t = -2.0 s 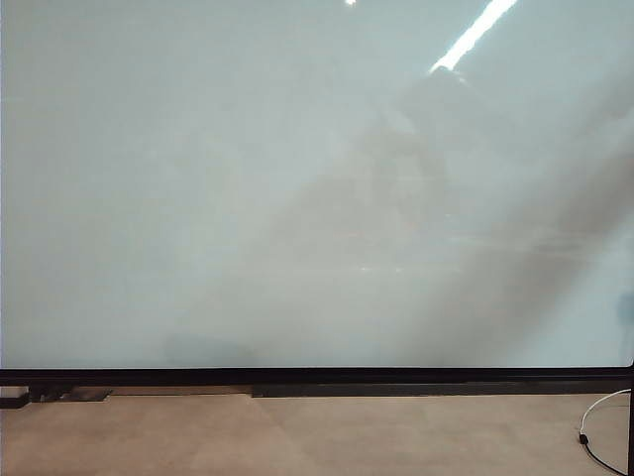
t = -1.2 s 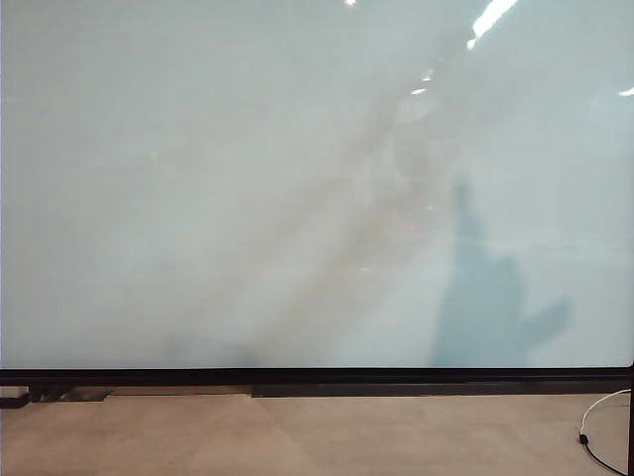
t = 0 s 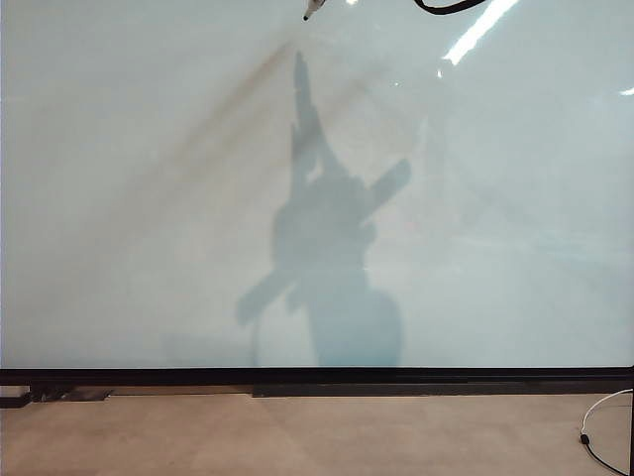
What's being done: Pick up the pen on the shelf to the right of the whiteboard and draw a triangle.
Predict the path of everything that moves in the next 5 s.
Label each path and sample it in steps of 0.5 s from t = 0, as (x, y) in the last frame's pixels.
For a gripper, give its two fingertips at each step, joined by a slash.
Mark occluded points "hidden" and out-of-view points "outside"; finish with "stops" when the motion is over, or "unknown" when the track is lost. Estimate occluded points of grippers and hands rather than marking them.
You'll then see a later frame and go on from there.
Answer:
white marker pen: (316, 4) (335, 4) (333, 6) (324, 17) (307, 48) (294, 83) (280, 116) (263, 142) (255, 161) (252, 177) (255, 185)
robot's right gripper: outside outside outside outside (318, 17)/(324, 18) (304, 56)/(311, 56) (290, 84)/(297, 84) (262, 107)/(269, 107) (256, 133)/(262, 133) (253, 153)/(259, 153) (261, 155)/(267, 155)

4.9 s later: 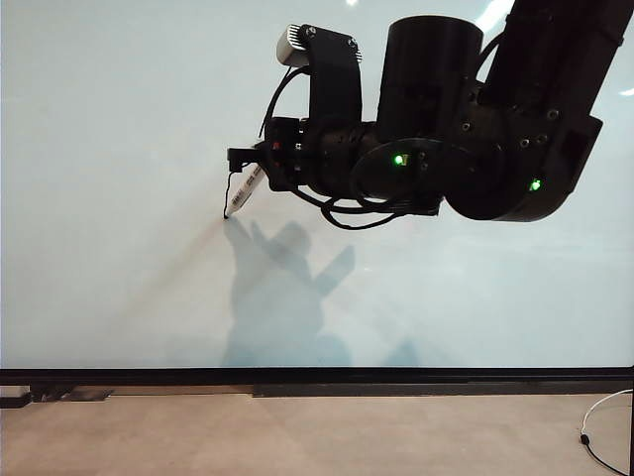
white marker pen: (251, 182) (270, 195) (302, 194) (334, 191) (354, 193) (366, 196) (386, 199) (435, 190) (472, 188) (488, 185) (499, 174)
robot's right gripper: (255, 153)/(262, 153) (279, 170)/(285, 169) (295, 158)/(302, 158) (335, 158)/(341, 157) (357, 162)/(363, 161) (365, 164)/(372, 162) (384, 160)/(390, 158) (427, 159)/(434, 157) (458, 155)/(464, 153) (486, 158)/(493, 155) (493, 139)/(500, 137)

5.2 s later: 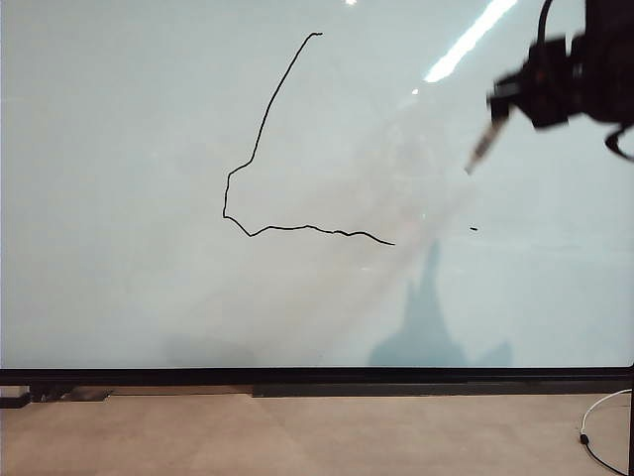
white marker pen: (494, 129) (395, 29) (341, 11) (316, 3) (327, 5) (335, 7) (338, 8) (344, 14) (354, 21) (379, 31) (391, 52)
robot's right gripper: (492, 85)/(499, 83) outside outside outside outside outside outside outside outside outside outside

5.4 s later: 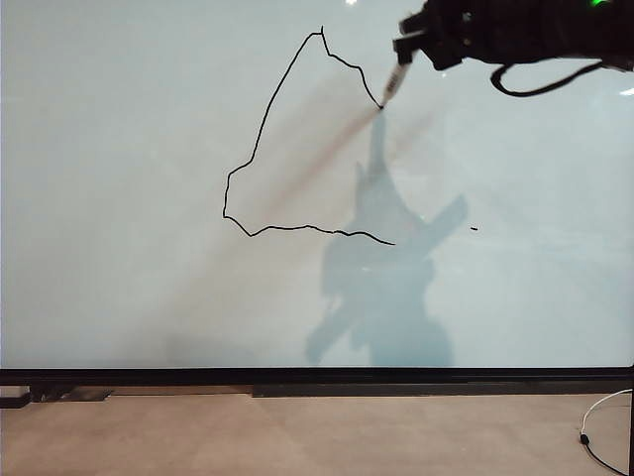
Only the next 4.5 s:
white marker pen: (400, 69) (421, 86) (442, 104) (457, 120) (469, 134) (489, 161) (501, 194) (531, 162) (603, 140) hidden
robot's right gripper: (403, 28)/(409, 26) (426, 49)/(432, 47) (436, 62)/(442, 60) (448, 75)/(454, 73) (465, 92)/(471, 90) (496, 129)/(502, 127) (491, 167)/(497, 165) (507, 154)/(513, 152) (623, 64)/(630, 62) outside

